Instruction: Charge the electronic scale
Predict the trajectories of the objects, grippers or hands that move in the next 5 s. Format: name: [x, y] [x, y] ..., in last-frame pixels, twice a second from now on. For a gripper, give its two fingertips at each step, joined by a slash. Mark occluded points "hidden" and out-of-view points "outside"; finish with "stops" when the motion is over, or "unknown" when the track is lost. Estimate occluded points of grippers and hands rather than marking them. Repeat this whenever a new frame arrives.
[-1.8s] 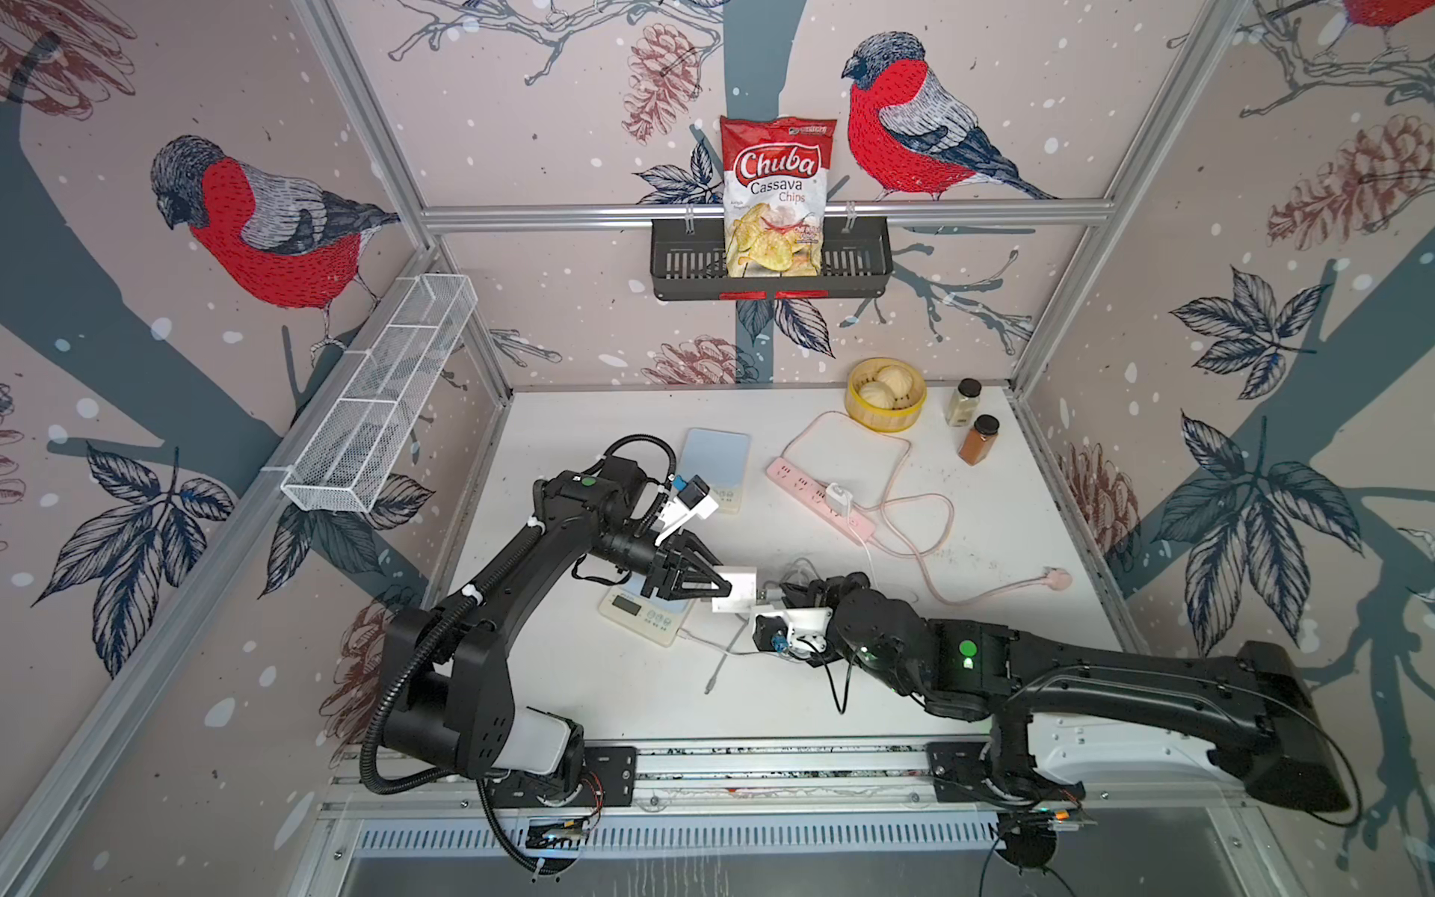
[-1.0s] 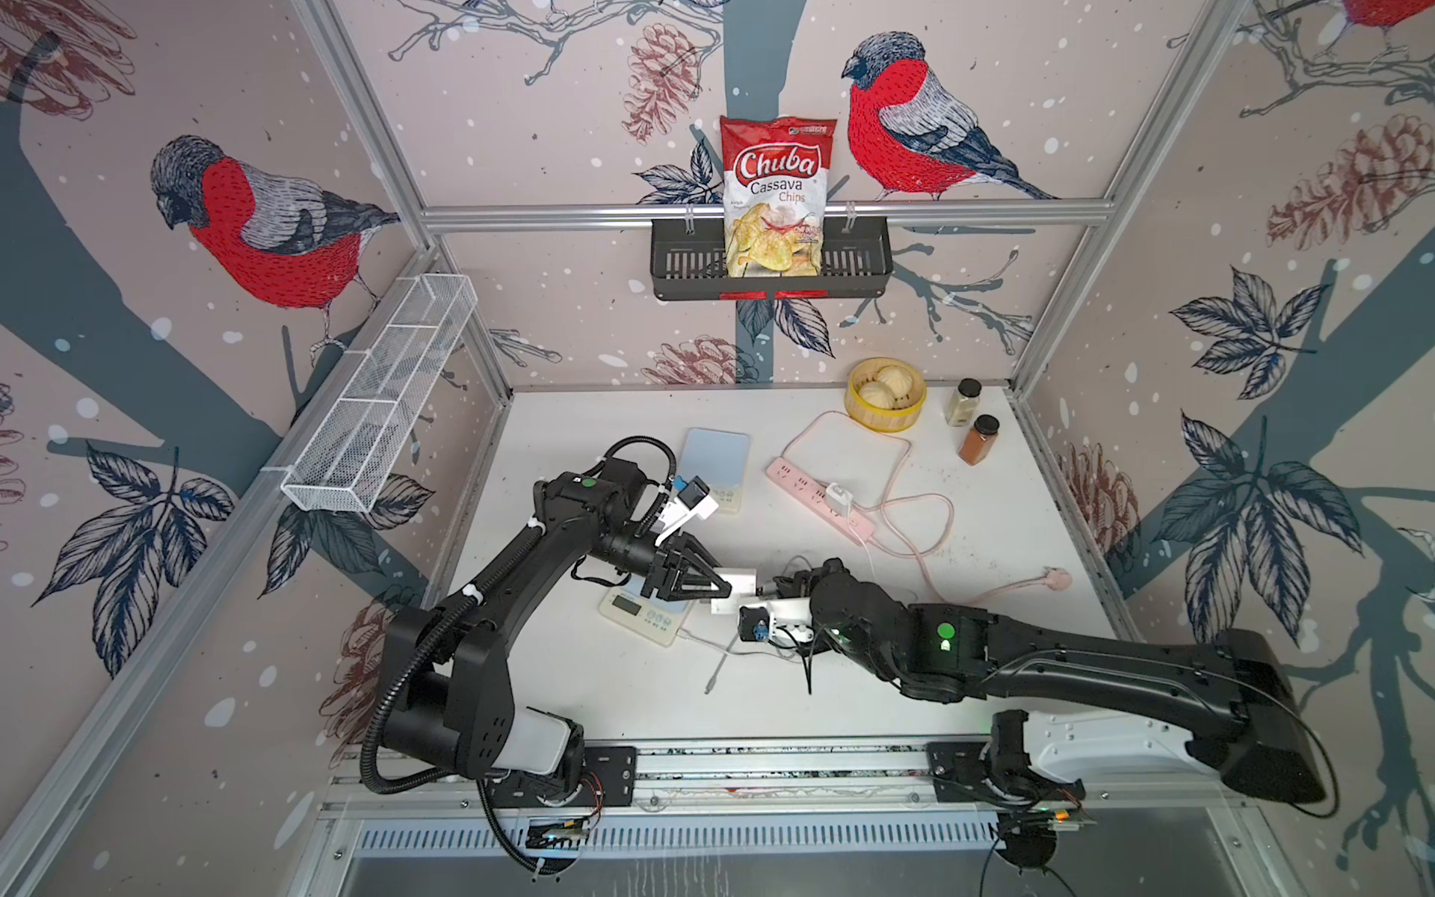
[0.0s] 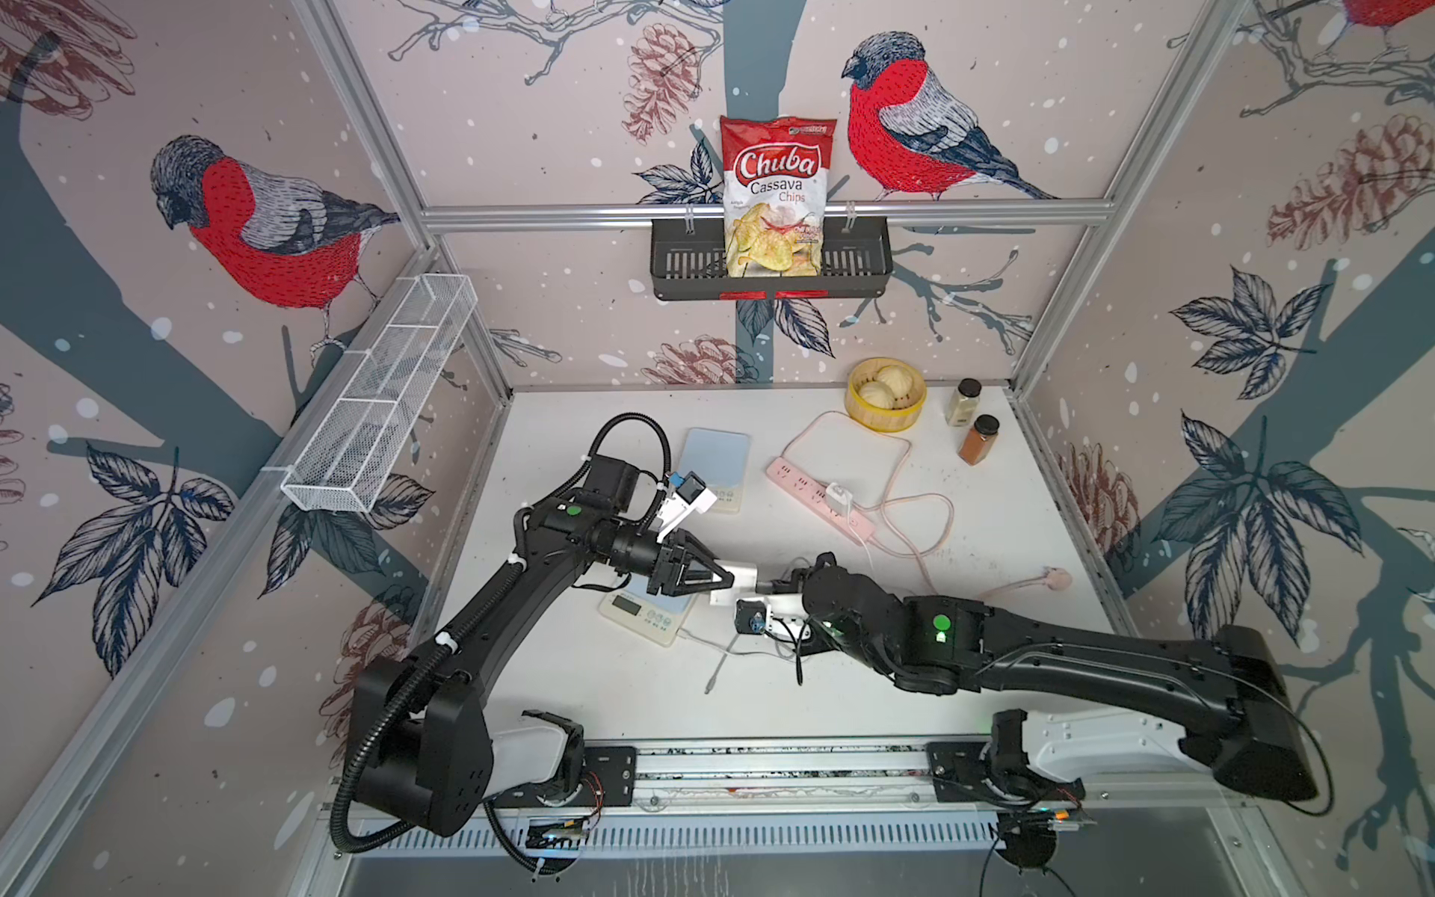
white charger adapter: [735, 583] [733, 571] [731, 560] [733, 558] [730, 555] [722, 543] [767, 440] [818, 424] [807, 457] stops
grey charging cable: [774, 614] [774, 615] [774, 617] [774, 617] [774, 617] [774, 617] [794, 579] [807, 552] stops
robot's left gripper: [730, 572]/[731, 580] [729, 570]/[732, 578] [727, 546]/[729, 559] [729, 544]/[729, 558] [726, 542]/[726, 557] [715, 529]/[721, 556] [645, 475]/[695, 497] [692, 454]/[738, 470] [731, 459]/[763, 469] [757, 464]/[777, 470] [775, 454]/[795, 460]
robot's right gripper: [773, 588]/[773, 584] [764, 593]/[767, 575] [799, 561]/[827, 512] [756, 591]/[762, 538] [739, 574]/[741, 551] [732, 562]/[735, 544] [772, 454]/[784, 443] [812, 431]/[827, 422] [819, 475]/[832, 465] stops

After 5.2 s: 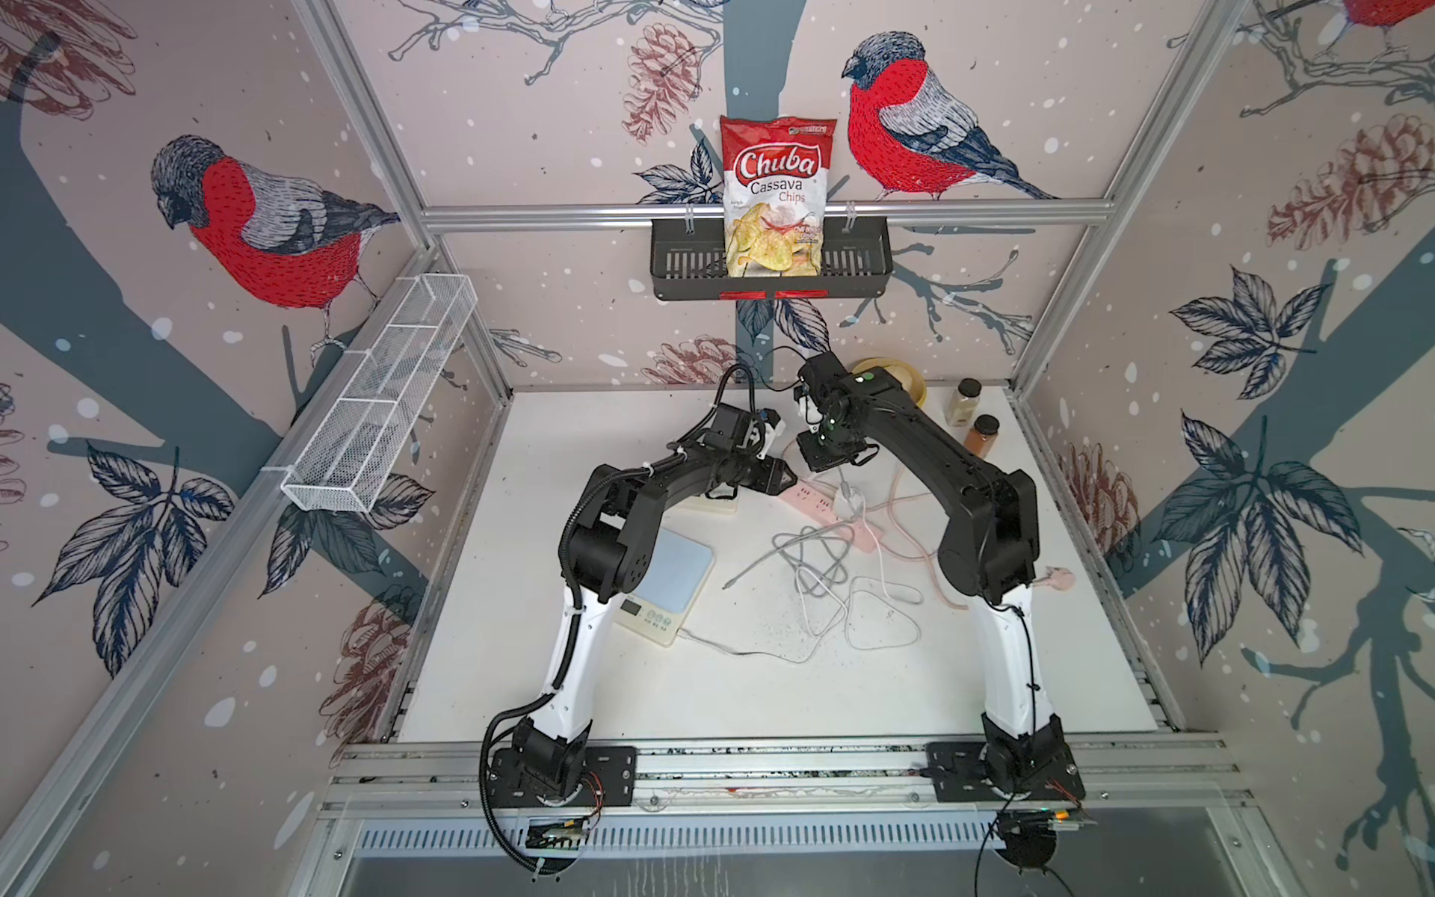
white charger adapter: [807, 457] [826, 491] [826, 523] [827, 527] [825, 529] [823, 531] [820, 534] [816, 522] [805, 463] [796, 455] [796, 450]
pink power strip: [830, 511] [843, 543] [845, 549] [845, 549] [845, 549] [845, 549] [845, 549] [840, 537] [819, 485] [812, 475] [810, 475]
grey charging cable: [807, 558] [818, 592] [822, 599] [823, 599] [823, 599] [823, 599] [823, 599] [820, 592] [806, 561] [798, 549] [794, 518]
robot's left gripper: [776, 474]/[796, 480] [776, 538]/[795, 544] [767, 538]/[787, 544] [766, 538]/[787, 544] [767, 539]/[789, 546] [768, 541]/[789, 548] [769, 542]/[790, 549] [768, 545]/[789, 551] [783, 520]/[801, 525] [737, 513]/[758, 517] [741, 472]/[763, 476]
robot's right gripper: [810, 468]/[826, 462] [812, 492]/[830, 489] [806, 523]/[825, 524] [815, 516]/[833, 518] [814, 522]/[832, 523] [810, 526]/[829, 527] [808, 530]/[826, 531] [804, 518]/[823, 520] [812, 462]/[841, 464] [800, 470]/[828, 469] [852, 513]/[877, 513]

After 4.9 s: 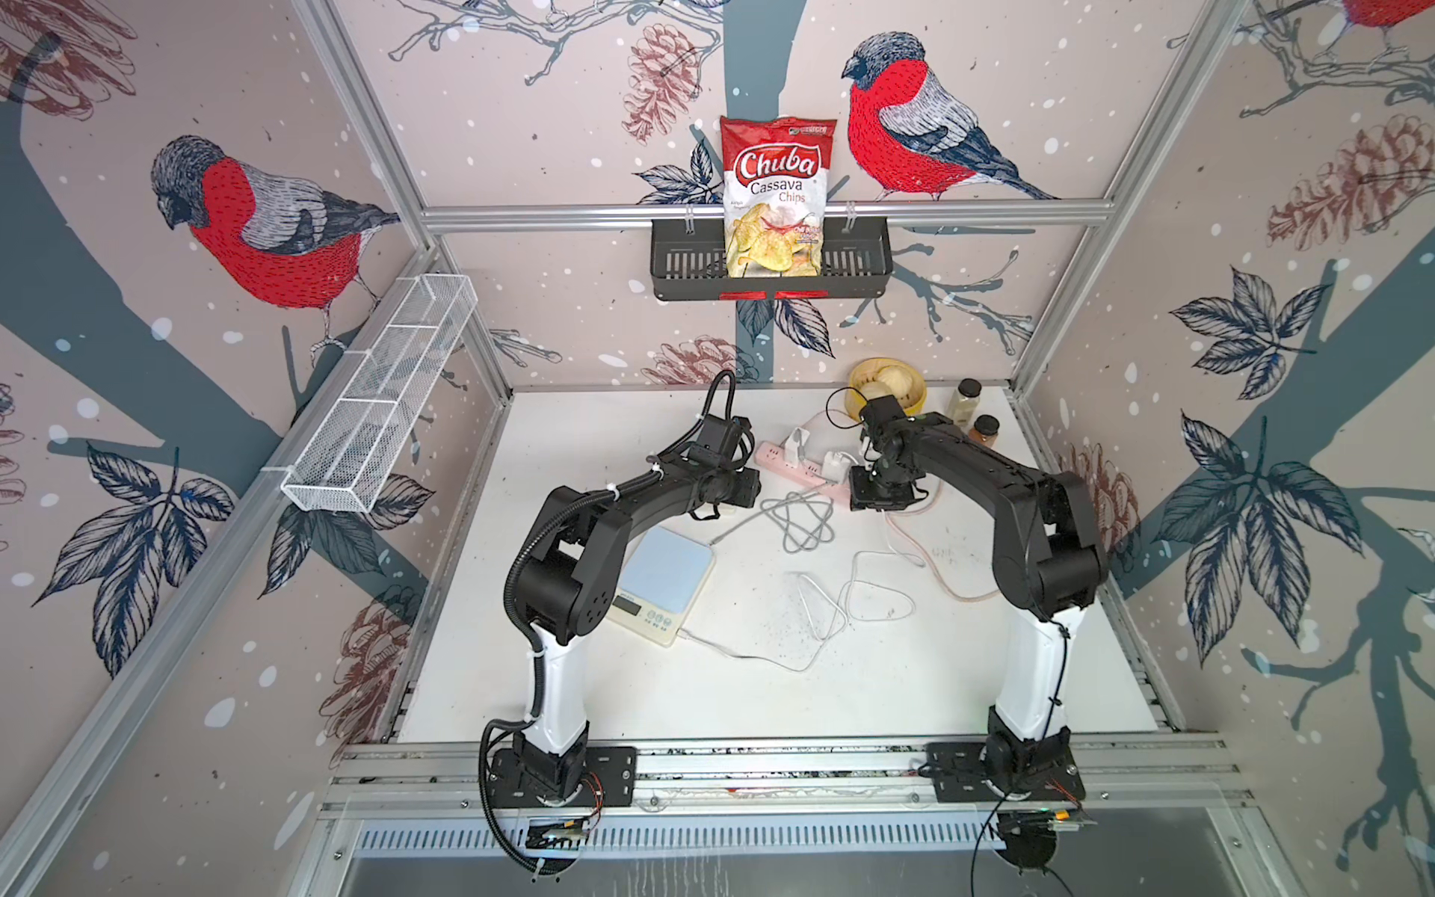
white charger adapter: [796, 451] [798, 446] [816, 471] [831, 487] [830, 489] [830, 489] hidden hidden hidden hidden hidden
pink power strip: [809, 475] [812, 475] [834, 498] [852, 511] stops
grey charging cable: [794, 518] [794, 518] [800, 529] [827, 554] stops
robot's left gripper: [738, 482]/[759, 487] [758, 431]/[781, 435] [780, 474]/[800, 478] [786, 487]/[806, 492] [781, 490]/[797, 492] [807, 459]/[822, 460] [719, 439]/[743, 439] [666, 471]/[688, 464] [671, 496]/[692, 486] [683, 488]/[698, 474] [697, 475]/[709, 465]
robot's right gripper: [851, 508]/[875, 509] [884, 526]/[910, 527] [904, 457]/[935, 463] [863, 471]/[892, 473] [803, 489]/[832, 486] [811, 495]/[839, 492] [767, 505]/[794, 496] [728, 478]/[751, 481] [730, 481]/[744, 485] [738, 484]/[751, 488] [743, 486]/[757, 490]

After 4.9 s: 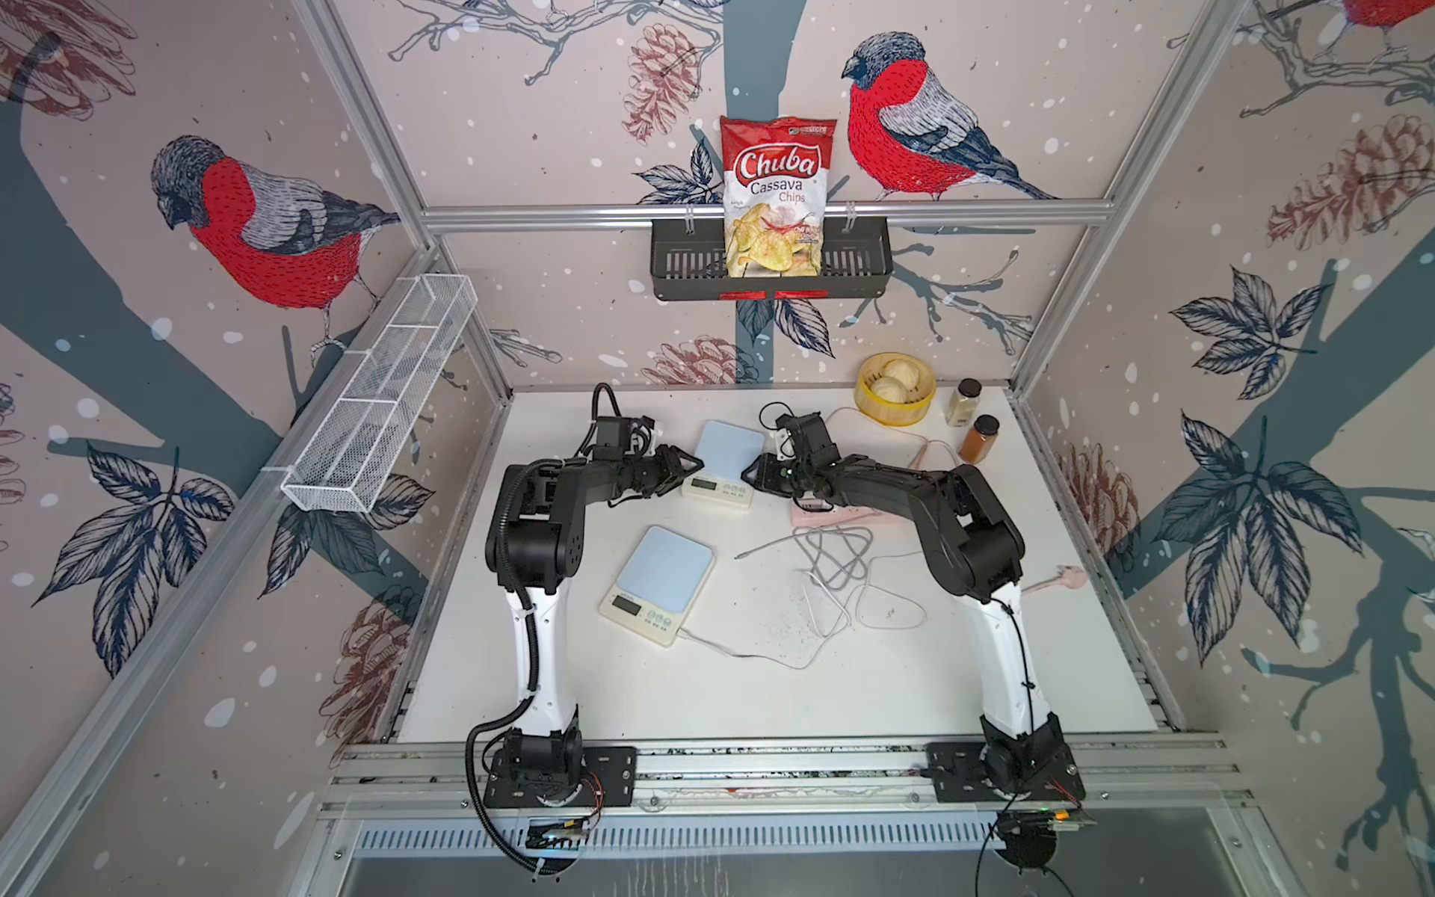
blue-topped electronic scale: [724, 462] [720, 466] [722, 464] [668, 483] [653, 496] [652, 496] [668, 493] stops
robot's left gripper: [694, 474]/[705, 464] [708, 479]/[719, 468] [704, 472]/[711, 467] [650, 486]/[658, 481] [636, 509]/[643, 504] [635, 508]/[643, 503] [637, 501]/[644, 496] [661, 502]/[667, 497] stops
robot's right gripper: [742, 484]/[755, 488] [736, 494]/[749, 499] [743, 492]/[760, 494] [753, 551]/[767, 531] [751, 560]/[758, 538] [743, 548]/[744, 547] [744, 536]/[745, 533] [735, 563]/[737, 559] [740, 545]/[743, 542] [733, 544]/[735, 541] [730, 540]/[732, 537]

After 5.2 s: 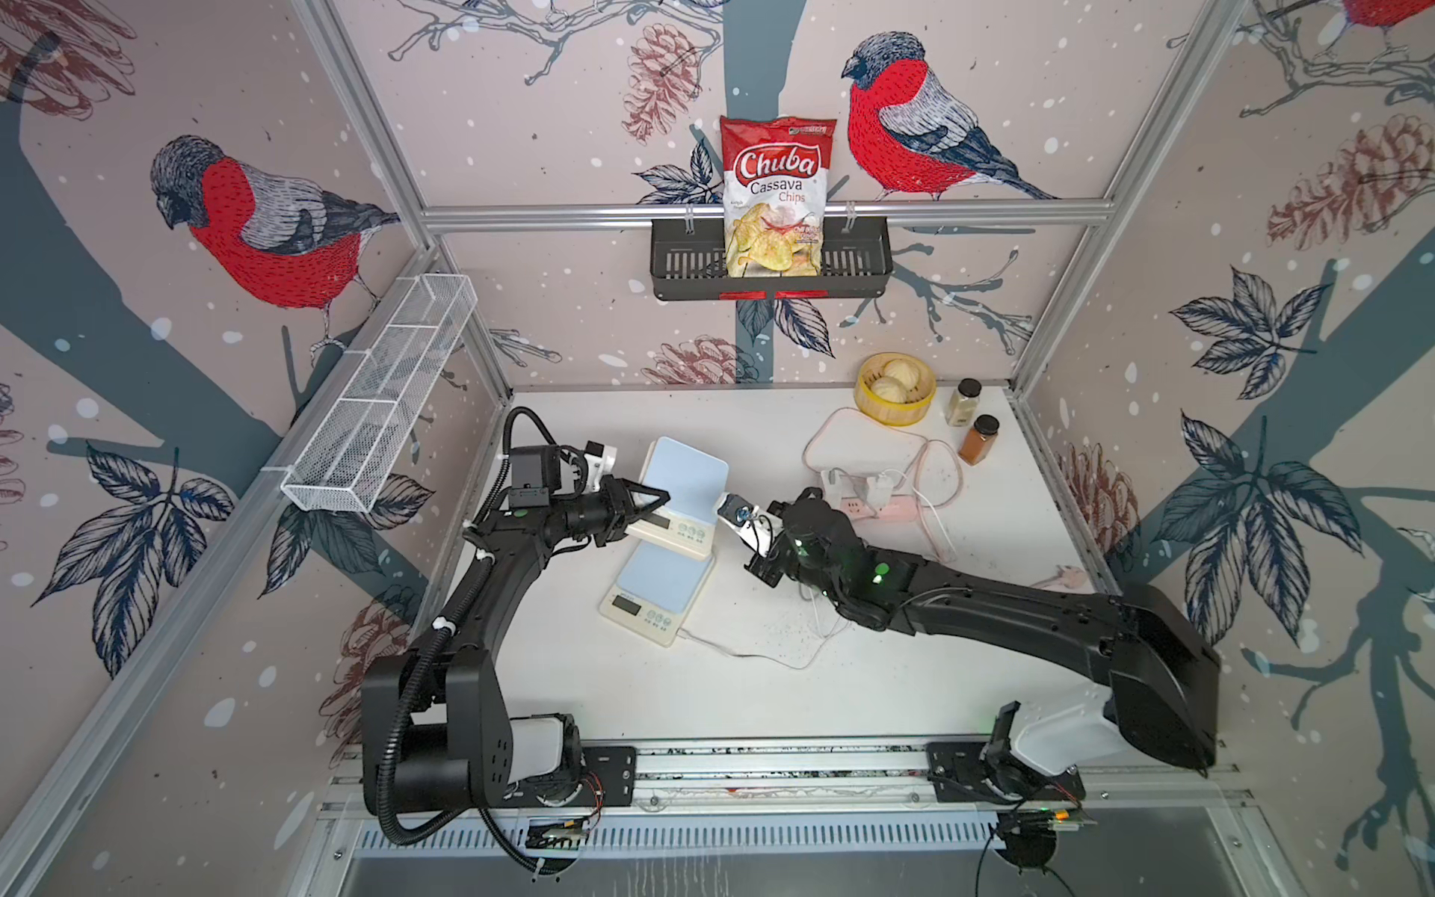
blue-topped electronic scale: [679, 496] [689, 483] [698, 483] [703, 486] [695, 549] [699, 537] [729, 478] stops
robot's left gripper: [662, 506]/[667, 497] [667, 496]/[672, 493] [675, 492]/[679, 491] [682, 494]/[684, 494] [678, 557]/[685, 552] [681, 551]/[690, 546] [715, 490]/[723, 485] [687, 468]/[714, 471] [735, 517]/[744, 534] [749, 532]/[751, 539] [757, 530]/[757, 531]
robot's right gripper: [731, 525]/[734, 522] [747, 543]/[748, 540] [749, 560]/[749, 558] [744, 559]/[744, 557] [752, 553]/[753, 551] [754, 549]/[756, 547] [763, 545]/[764, 543] [765, 544]/[766, 542] [761, 544]/[761, 541] [760, 547]/[760, 545] [760, 549]/[764, 533]

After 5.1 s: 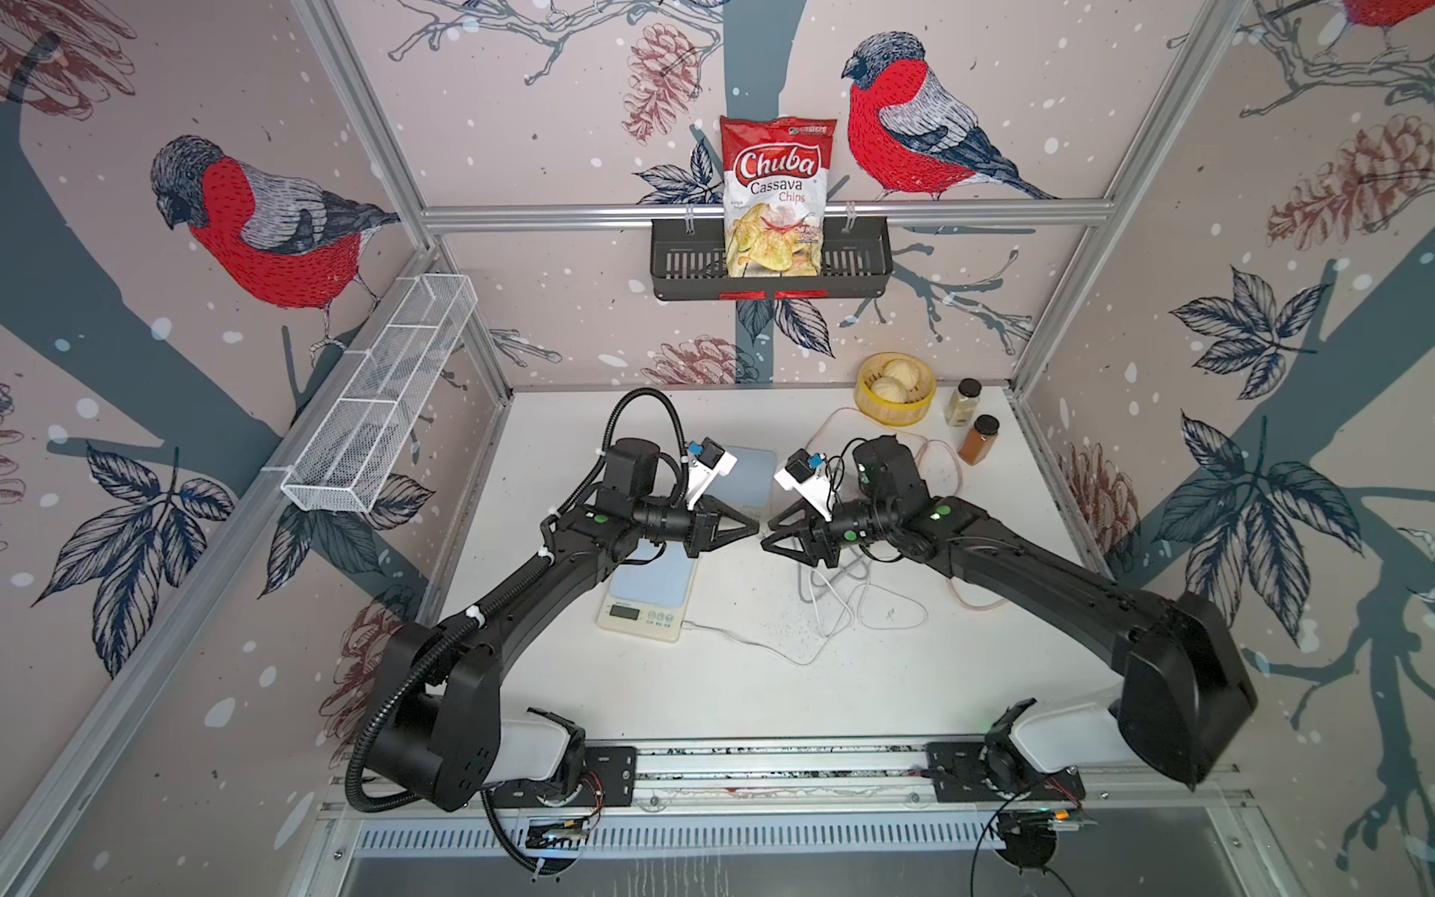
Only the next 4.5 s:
robot's left gripper: [756, 526]/[756, 526] [748, 518]/[748, 518] [747, 516]/[747, 516] [745, 517]/[747, 517] [686, 501]/[714, 497] [690, 495]/[715, 487] [705, 496]/[724, 484] [714, 488]/[728, 477] [712, 484]/[718, 480] [693, 481]/[698, 478]
robot's right gripper: [763, 546]/[769, 527] [754, 534]/[769, 513] [752, 530]/[757, 522] [752, 532]/[754, 529] [766, 512]/[768, 509] [781, 506]/[783, 504] [773, 510]/[776, 509] [771, 520]/[773, 519] [774, 509]/[777, 508] [780, 539]/[783, 536]

